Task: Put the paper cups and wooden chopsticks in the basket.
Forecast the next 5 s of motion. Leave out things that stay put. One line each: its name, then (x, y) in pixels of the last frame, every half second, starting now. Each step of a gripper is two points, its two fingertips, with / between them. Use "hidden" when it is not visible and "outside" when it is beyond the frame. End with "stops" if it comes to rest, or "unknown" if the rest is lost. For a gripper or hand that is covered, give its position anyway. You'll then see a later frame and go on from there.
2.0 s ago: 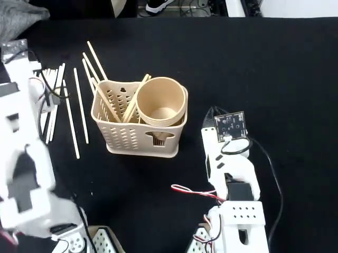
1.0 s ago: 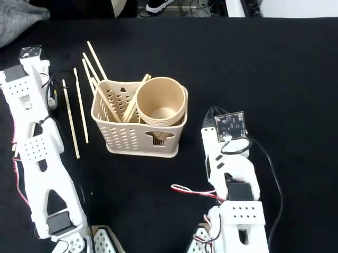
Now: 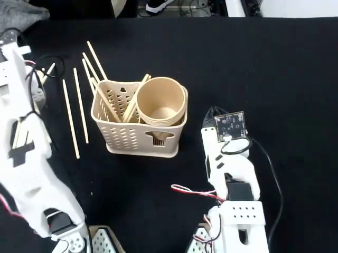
wooden chopstick: (41, 105) (45, 86) (49, 67) (44, 55) (52, 58) (96, 70) (112, 92) stops
wooden chopstick: (36, 96) (46, 98) (57, 99) (57, 99) (57, 99) (57, 99) (57, 99) (57, 99) hidden hidden hidden
wooden chopstick: (37, 108) (54, 127) (70, 147) (86, 133) (86, 135) (86, 135) (86, 135) (86, 135) (86, 135) (85, 135) (81, 136)
wooden chopstick: hidden hidden (78, 131) (87, 120) (89, 120) (89, 120) (89, 120) (89, 120) (89, 120) (89, 120) (86, 121)
wooden chopstick: hidden hidden (75, 113) (86, 99) stops
left gripper: (34, 92)/(39, 91) (41, 84)/(48, 82) (49, 77)/(56, 74) (44, 57)/(53, 54) (61, 75)/(73, 71) (100, 87)/(109, 85) (87, 90)/(111, 84) (46, 81)/(69, 76) (43, 94)/(62, 90) (56, 110)/(72, 109) (63, 108)/(75, 106)

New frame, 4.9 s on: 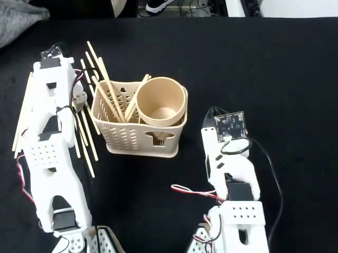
wooden chopstick: (112, 92) (112, 92) (112, 92) (112, 92) (112, 92) (112, 92) (112, 92) (112, 93) (111, 97) stops
wooden chopstick: (77, 109) (77, 112) (73, 113) (70, 113) (61, 106) (45, 88) (65, 80) (104, 91) (108, 98) stops
wooden chopstick: (70, 119) (70, 119) (68, 120) (66, 120) (66, 120) (66, 120) (66, 120) (66, 120) (66, 120) (65, 121) (63, 121)
wooden chopstick: (81, 136) (78, 137) (77, 138) (75, 139) (74, 139) (74, 139) (74, 139) (74, 139) (74, 139) (74, 140) (72, 140)
left gripper: (61, 108)/(75, 105) (69, 108)/(75, 106) (65, 109)/(71, 108) (62, 110)/(68, 109) (58, 104)/(64, 103) (53, 89)/(61, 86) (76, 86)/(85, 84) (100, 92)/(114, 91) (55, 93)/(76, 84) (32, 99)/(52, 88) (45, 106)/(57, 103)

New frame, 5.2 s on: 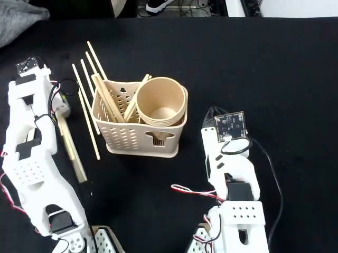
wooden chopstick: (62, 122) (61, 119) (46, 80) (77, 72) (93, 86) (109, 99) stops
wooden chopstick: (54, 100) (50, 102) (50, 102) (50, 102) (50, 102) (50, 102) (50, 102) (50, 102) (49, 103) stops
wooden chopstick: (71, 141) (66, 145) (66, 145) hidden hidden (66, 145) (66, 145) (66, 145) (62, 147) (59, 148) (59, 148)
left gripper: (50, 110)/(59, 109) (54, 109)/(59, 107) (46, 82)/(54, 79) (76, 72)/(87, 70) (64, 82)/(83, 77) (52, 92)/(78, 83) (41, 116)/(64, 112) (43, 125)/(62, 122) (38, 114)/(56, 111) (35, 105)/(53, 103) (36, 101)/(53, 99)

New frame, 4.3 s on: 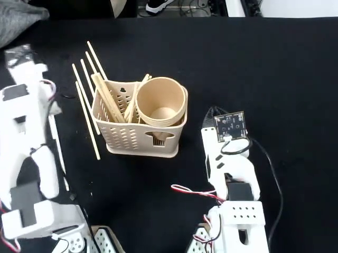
wooden chopstick: (48, 103) (47, 103) (47, 103) (47, 103) hidden hidden hidden (48, 89) (45, 81) (67, 84) (64, 83)
wooden chopstick: (59, 148) (59, 148) (59, 148) (59, 148) (63, 146) (66, 145) stops
left gripper: (35, 106)/(53, 104) (36, 103)/(53, 100) (36, 99)/(53, 97) (37, 95)/(53, 93) (39, 92)/(49, 91) (42, 86)/(48, 85) (47, 81)/(53, 80) (46, 83)/(53, 81) (44, 82)/(53, 80) (65, 85)/(74, 84) (63, 85)/(74, 83)
right gripper: (212, 107)/(216, 106) (212, 107)/(216, 106) (212, 107)/(216, 106) (212, 107)/(216, 106) (212, 107)/(216, 106) (212, 107)/(216, 106) (212, 107)/(216, 106) (212, 107)/(216, 106) (212, 107)/(216, 106) (212, 107)/(216, 106) (211, 121)/(215, 120)

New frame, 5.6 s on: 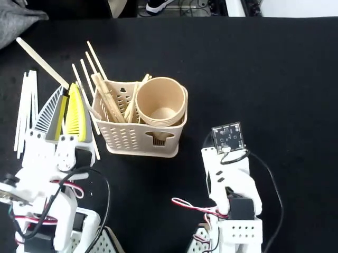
wooden chopstick: (62, 83) (80, 88) (97, 94) (108, 99) stops
wooden chopstick: (66, 145) (66, 145) (66, 145) (66, 145) (66, 145) (67, 145) (68, 145) (59, 129) (57, 106) (63, 84) (89, 90)
left gripper: (63, 85)/(73, 83) (76, 87)/(89, 85) (82, 91)/(98, 89) (46, 100)/(69, 95) (25, 109)/(48, 103) (43, 122)/(60, 120) (56, 128)/(65, 126) (52, 115)/(58, 113) (49, 95)/(57, 93) (54, 78)/(64, 76) (76, 79)/(90, 78)

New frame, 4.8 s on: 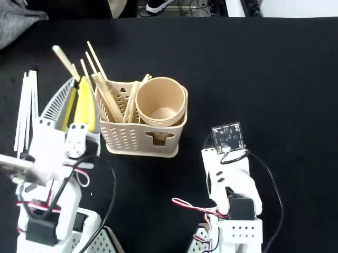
wooden chopstick: (82, 86) (100, 97) (102, 100) stops
wooden chopstick: (35, 109) (35, 109) (35, 109) (35, 109) (35, 109) (34, 109) (31, 109) (29, 109) (27, 108) (33, 83) (56, 68)
wooden chopstick: (33, 109) (33, 109) (33, 109) (33, 109) (33, 109) (31, 109) (29, 110) (27, 110) (25, 108) (30, 83) (52, 67)
left gripper: (74, 77)/(84, 76) (77, 82)/(99, 80) (17, 86)/(40, 75) (19, 94)/(41, 86) (21, 101)/(41, 97) (24, 103)/(42, 101) (27, 101)/(42, 99) (29, 96)/(38, 95) (25, 93)/(33, 91) (31, 83)/(40, 81) (54, 77)/(63, 75)

